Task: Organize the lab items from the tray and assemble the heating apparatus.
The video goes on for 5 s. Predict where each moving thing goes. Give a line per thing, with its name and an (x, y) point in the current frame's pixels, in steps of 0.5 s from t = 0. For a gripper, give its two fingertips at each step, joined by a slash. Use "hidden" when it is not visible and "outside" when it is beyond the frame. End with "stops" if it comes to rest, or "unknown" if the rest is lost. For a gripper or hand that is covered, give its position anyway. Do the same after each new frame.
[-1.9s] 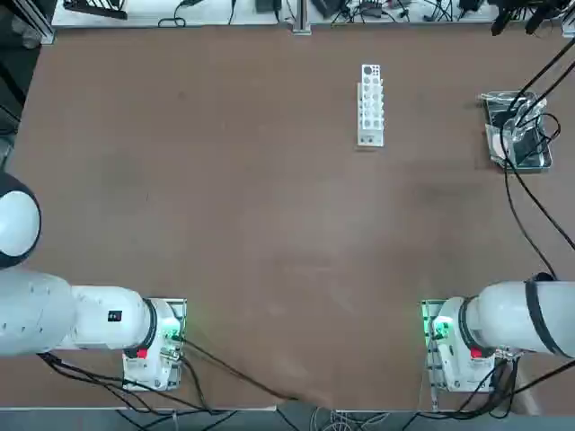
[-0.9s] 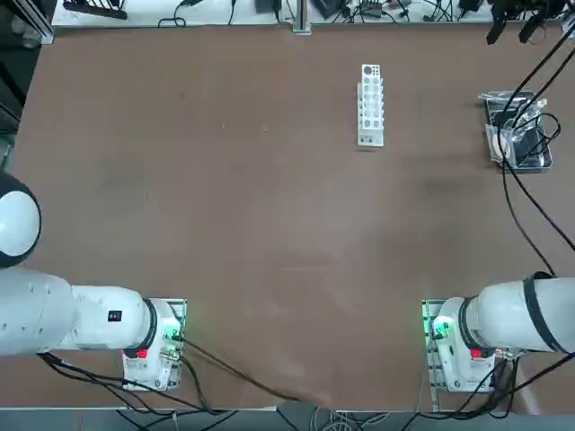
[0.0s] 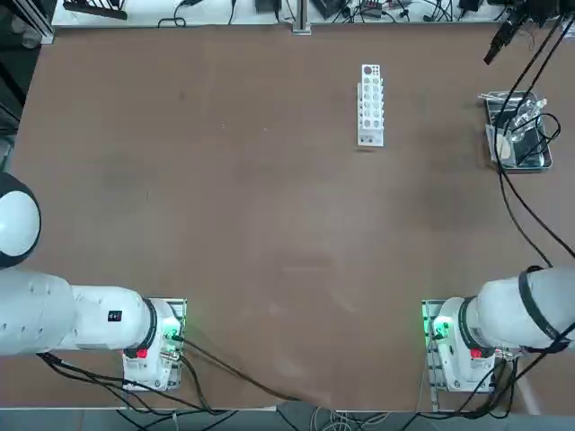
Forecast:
clear test tube: (496, 99) (496, 99) (496, 99) (496, 99) (496, 99) (496, 99) (496, 99) (496, 99) (495, 99) (496, 96) (496, 82)
right gripper: (487, 63)/(504, 45) (491, 76)/(498, 52) (487, 89)/(490, 66) (485, 95)/(486, 73) (485, 98)/(485, 77) (485, 104)/(484, 85) (484, 107)/(483, 91) (483, 105)/(481, 93) (481, 103)/(479, 94) (481, 99)/(479, 92) (479, 85)/(477, 76)

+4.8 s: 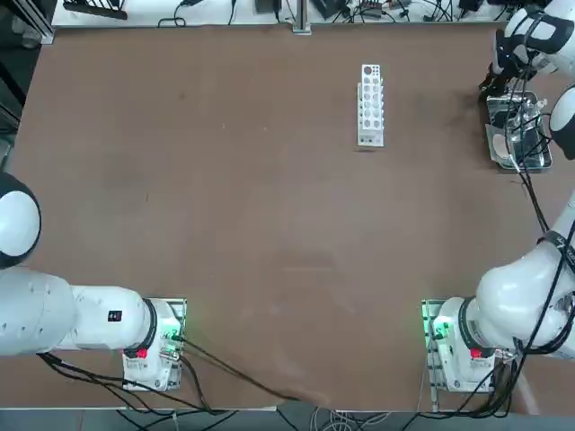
clear test tube: (497, 92) (495, 72) (485, 56) (451, 48) (422, 40) (397, 38) (376, 38) (372, 46) (371, 50) (371, 56) (371, 60)
right gripper: (482, 95)/(480, 88) (476, 75)/(475, 65) (466, 56)/(465, 44) (438, 41)/(437, 28) (413, 29)/(411, 17) (391, 25)/(391, 14) (375, 24)/(375, 15) (371, 32)/(371, 22) (370, 37)/(370, 27) (370, 43)/(370, 33) (369, 48)/(369, 37)

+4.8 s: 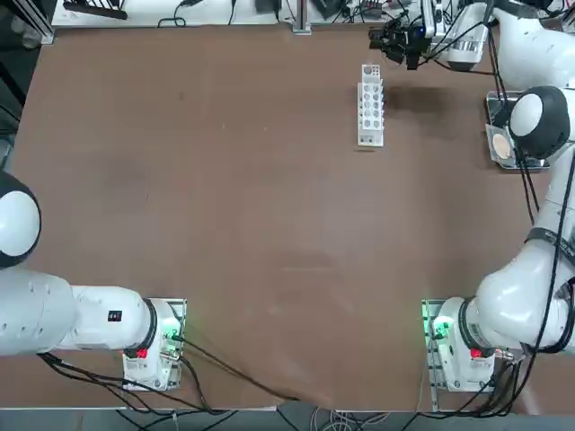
right gripper: (369, 47)/(369, 36) (369, 50)/(369, 37) (369, 53)/(369, 38) (369, 56)/(368, 40) (392, 48)/(390, 31) (414, 41)/(411, 23) (440, 39)/(436, 20) (474, 51)/(473, 38) (508, 64)/(509, 55) (526, 72)/(536, 67) (528, 77)/(549, 75)

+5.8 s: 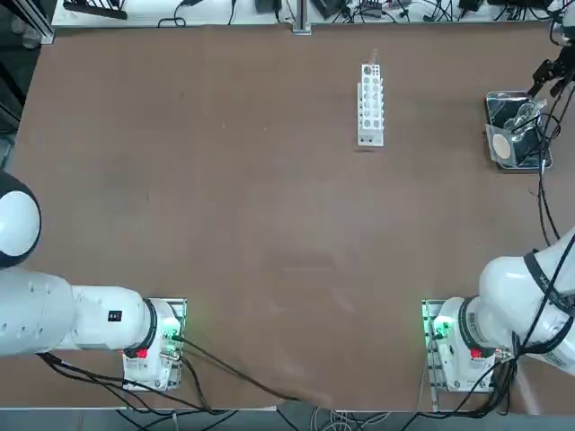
glass alcohol lamp: (528, 115) (528, 115) (528, 115) (528, 115) (527, 112) (525, 108) (523, 104) (514, 90) (503, 73) (476, 87) (454, 120)
right gripper: (530, 95)/(553, 95) (532, 101)/(551, 101) (531, 105)/(548, 106) (530, 109)/(544, 110) (529, 106)/(541, 108) (528, 102)/(539, 103) (527, 97)/(537, 98) (517, 82)/(528, 84) (505, 64)/(517, 66) (478, 80)/(489, 83) (454, 112)/(465, 114)

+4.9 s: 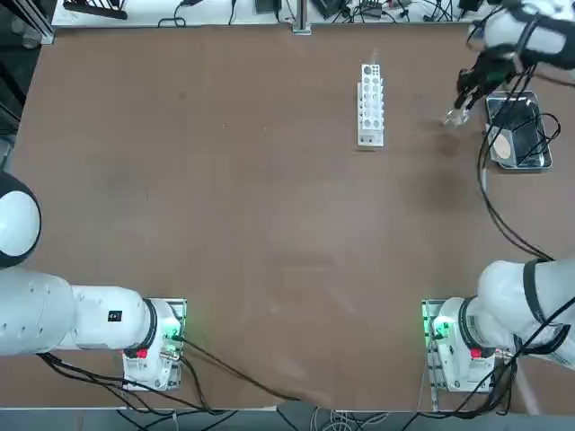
glass alcohol lamp: (457, 115) (443, 136) (444, 141) (444, 139) stops
right gripper: (457, 106)/(468, 108) (443, 128)/(454, 131) (443, 135)/(454, 136) (444, 131)/(456, 133) (444, 127)/(457, 129) (445, 123)/(459, 126) (464, 91)/(488, 92) (505, 78)/(527, 89) (522, 75)/(540, 94) (531, 85)/(545, 107) (532, 98)/(544, 118)

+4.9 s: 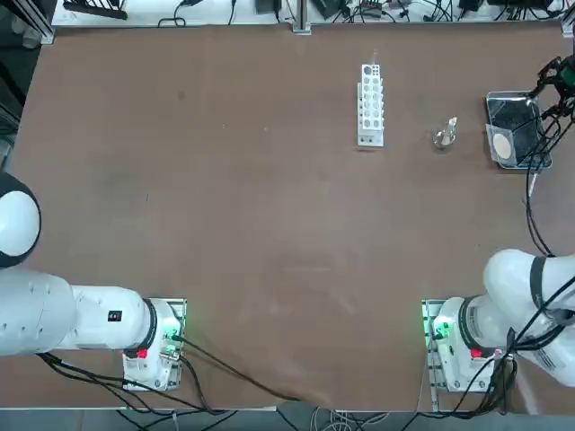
black wire tripod stand: (538, 135) (538, 135) (538, 135) (538, 135) (538, 135) (538, 135) (538, 135) (538, 135) (538, 135) (539, 131) (543, 118)
right gripper: (531, 96)/(543, 117) (536, 103)/(547, 123) (538, 108)/(548, 126) (537, 110)/(546, 126) (537, 113)/(544, 125) (536, 113)/(543, 123) (536, 113)/(541, 122) (536, 113)/(540, 120) (536, 113)/(540, 119) (537, 110)/(541, 117) (540, 97)/(544, 103)

